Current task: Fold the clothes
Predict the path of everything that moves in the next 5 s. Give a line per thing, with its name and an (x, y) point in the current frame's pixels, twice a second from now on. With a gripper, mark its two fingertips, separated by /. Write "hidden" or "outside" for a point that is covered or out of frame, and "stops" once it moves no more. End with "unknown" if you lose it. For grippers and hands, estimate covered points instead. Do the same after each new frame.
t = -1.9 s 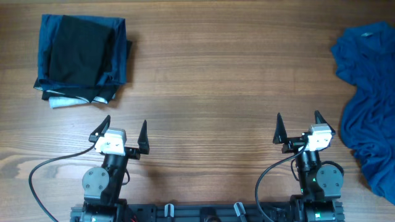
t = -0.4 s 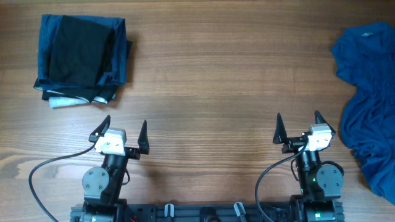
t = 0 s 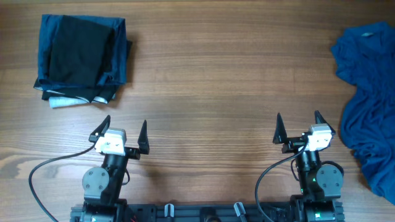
blue polo shirt: (373, 106) (373, 106) (373, 106) (373, 106) (373, 106) (373, 106) (373, 106) (373, 106) (373, 106) (372, 106) (363, 100)
robot's right gripper: (279, 115)/(314, 112) (279, 115)/(314, 112) (283, 112)/(313, 112) (296, 73)/(330, 78) (281, 55)/(313, 57) (286, 62)/(316, 65) (301, 56)/(326, 59) (331, 43)/(344, 46) (334, 63)/(347, 66) (335, 67)/(344, 70) (289, 60)/(295, 60)

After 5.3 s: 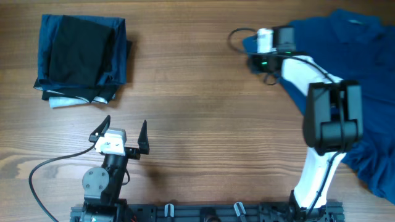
blue polo shirt: (351, 93) (304, 99) (291, 100) (278, 101) (270, 102) stops
robot's left gripper: (109, 116)/(142, 120) (109, 116)/(142, 120) (109, 116)/(142, 120) (109, 116)/(142, 120) (109, 116)/(142, 120) (106, 95)/(144, 106) (122, 44)/(155, 47) (158, 89)/(160, 89) (161, 107)/(161, 107) (155, 106)/(163, 106) (149, 104)/(158, 105)
robot's right gripper: (245, 64)/(253, 63) (183, 108)/(191, 104) (171, 109)/(183, 103) (242, 62)/(262, 63) (280, 57)/(303, 64) (281, 56)/(305, 63) (281, 56)/(306, 62) (281, 58)/(306, 65) stops

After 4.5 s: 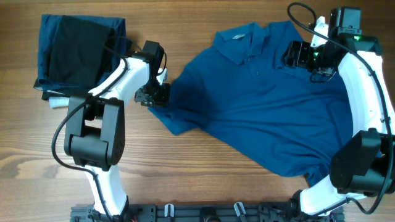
blue polo shirt: (270, 102) (270, 102) (270, 102) (264, 102) (254, 105) (254, 105) (257, 105) (261, 104) (264, 104) stops
robot's left gripper: (155, 106)/(163, 106) (149, 104)/(158, 105) (150, 105)/(157, 106) (142, 110)/(142, 110) (132, 112)/(132, 112) (132, 112)/(132, 112) (136, 108)/(136, 108) stops
robot's right gripper: (282, 59)/(308, 66) (282, 59)/(308, 66) (285, 64)/(312, 70) (313, 65)/(338, 75) (331, 90)/(356, 105) (329, 110)/(347, 125) (331, 111)/(333, 113) (343, 75)/(343, 75) (367, 73)/(375, 79) (362, 114)/(363, 116) (378, 105)/(378, 105)

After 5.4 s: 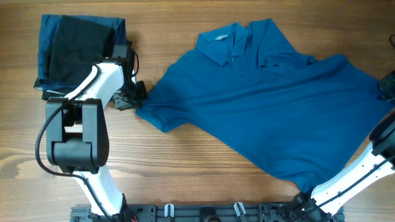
blue polo shirt: (269, 103) (269, 103) (269, 103) (269, 103) (269, 103) (269, 103) (269, 103) (263, 100) (257, 96) (251, 93) (251, 93)
robot's left gripper: (138, 107)/(138, 107) (140, 105)/(140, 105) (140, 97)/(153, 93) (173, 57)/(173, 57) (189, 9)/(189, 9) (193, 24)/(199, 24) (197, 41)/(206, 43) (196, 45)/(201, 46) (176, 48)/(177, 48) (142, 46)/(151, 43) (143, 16)/(160, 12)
robot's right gripper: (390, 90)/(390, 90) outside (384, 67)/outside (368, 65)/(381, 84) (372, 52)/(387, 76) (377, 47)/(392, 69) stops

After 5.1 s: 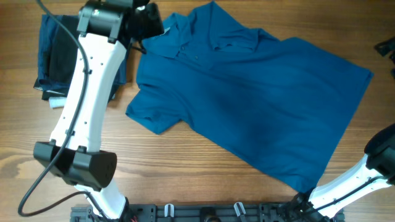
robot's left gripper: (138, 27)/(155, 23) (109, 50)/(136, 42) (131, 52)/(155, 45) (159, 27)/(180, 25) (164, 43)/(185, 41) (163, 45)/(184, 43) (162, 45)/(184, 44) (162, 46)/(184, 44) (163, 42)/(185, 40) (157, 42)/(178, 39) (115, 53)/(139, 45)
robot's right gripper: (377, 46)/(393, 69) (358, 76)/(365, 93) (350, 91)/(354, 95) (344, 90)/(346, 91) (349, 102)/(350, 102) (352, 107)/(353, 107) (343, 100)/(344, 100) (349, 97)/(349, 97) (366, 85)/(366, 85) (373, 55)/(374, 56) (339, 82)/(340, 83)

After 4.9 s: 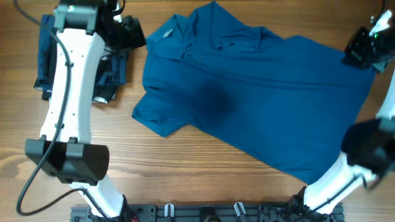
blue polo shirt: (257, 92) (257, 92) (259, 92) (260, 92) (261, 92) (265, 94) (270, 96) stops
robot's left gripper: (117, 49)/(140, 41) (114, 53)/(140, 44) (111, 48)/(138, 38) (111, 48)/(138, 38) (114, 51)/(140, 41) (115, 55)/(141, 46) (122, 64)/(147, 55) (138, 87)/(160, 79) (135, 106)/(148, 98) (153, 126)/(170, 116) (167, 139)/(177, 129)
robot's right gripper: (342, 64)/(343, 65) (319, 137)/(321, 141) (325, 151)/(325, 151) (362, 136)/(362, 136) (345, 129)/(345, 129) (335, 155)/(337, 159) (365, 142)/(366, 146) (316, 83)/(327, 96) (222, 100)/(235, 99) (255, 75)/(283, 79) (259, 63)/(286, 67)

